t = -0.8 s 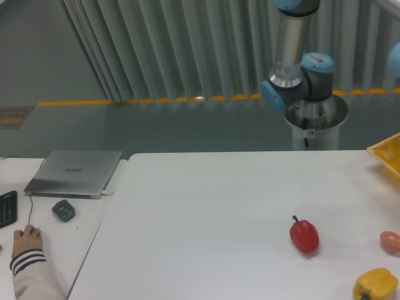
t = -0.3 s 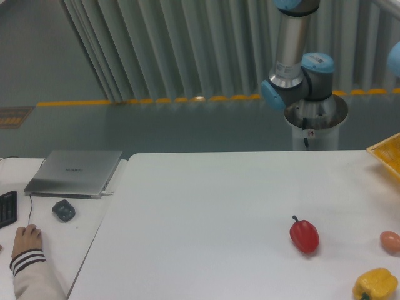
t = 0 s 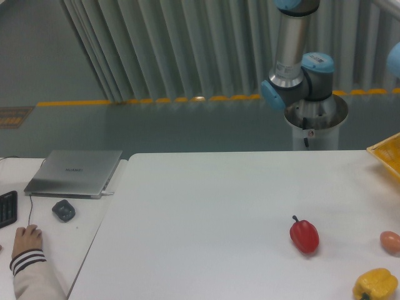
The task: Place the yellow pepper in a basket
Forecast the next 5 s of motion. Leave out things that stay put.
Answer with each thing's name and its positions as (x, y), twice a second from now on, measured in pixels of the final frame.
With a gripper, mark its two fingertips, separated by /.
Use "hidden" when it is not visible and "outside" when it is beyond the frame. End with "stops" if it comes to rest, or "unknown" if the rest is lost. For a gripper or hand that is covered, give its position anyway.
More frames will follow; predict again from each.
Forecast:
gripper: outside outside outside outside/(393, 193) outside/(367, 221) (398, 259)/(357, 243) (398, 273)/(357, 255) (399, 278)/(359, 258) (399, 282)/(360, 260) outside/(362, 265) outside/(363, 269)

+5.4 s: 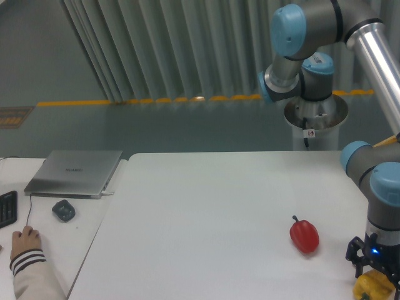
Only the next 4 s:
yellow bell pepper: (374, 286) (370, 276) (368, 264) hidden hidden hidden hidden hidden hidden
gripper: outside/(363, 274) (392, 293)/(366, 276) (380, 264)/(371, 259) outside outside outside outside outside outside

